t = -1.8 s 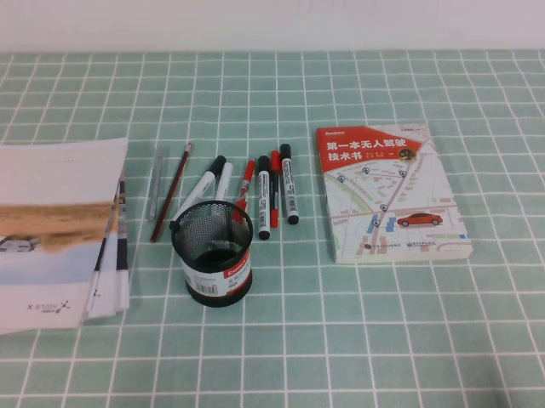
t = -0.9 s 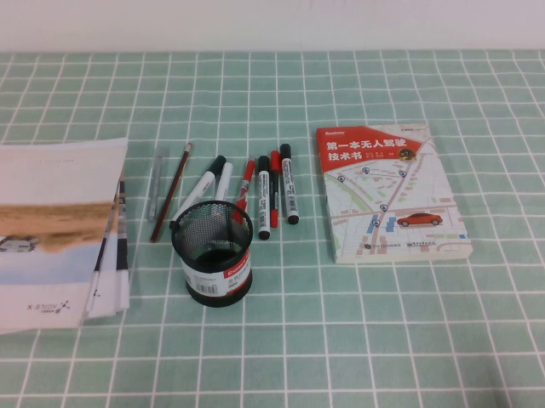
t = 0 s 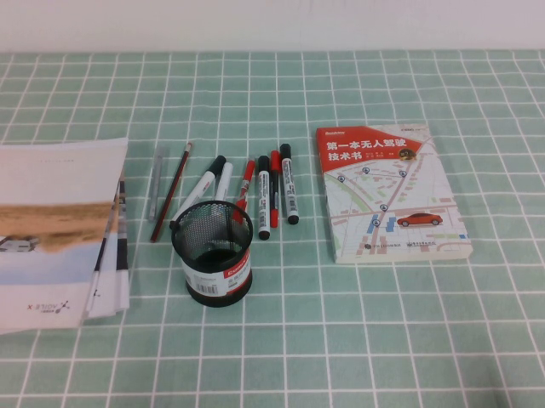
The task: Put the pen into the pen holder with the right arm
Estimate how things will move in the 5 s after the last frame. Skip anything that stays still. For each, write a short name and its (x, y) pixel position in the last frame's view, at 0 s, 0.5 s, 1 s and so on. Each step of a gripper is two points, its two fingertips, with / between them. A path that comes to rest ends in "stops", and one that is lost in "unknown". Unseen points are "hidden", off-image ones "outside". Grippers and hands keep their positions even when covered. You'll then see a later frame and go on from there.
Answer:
white marker with black cap: (290, 184) (290, 184) (290, 184) (290, 184) (290, 184) (290, 184) (290, 184) (292, 184) (294, 185) (290, 172) (282, 149)
robot's right gripper: outside outside outside outside (503, 215)/(503, 215) (327, 195)/(327, 195) (275, 185)/(292, 181) (284, 185)/(299, 183) (289, 190)/(301, 188) (292, 178)/(301, 176) (308, 158)/(318, 154)

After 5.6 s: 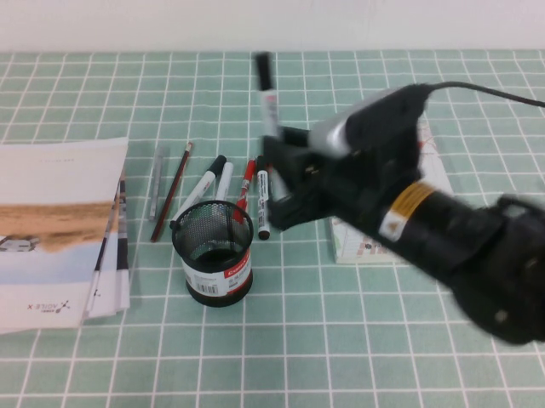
white marker with black cap: (272, 122) (216, 165) (178, 202) (213, 214) (205, 222) stops
robot's right gripper: (263, 144)/(274, 139) (175, 199)/(184, 190) (177, 223)/(186, 213) (183, 235)/(207, 215) (284, 197)/(285, 196) (409, 280)/(410, 280) (496, 346)/(496, 346) outside outside outside outside

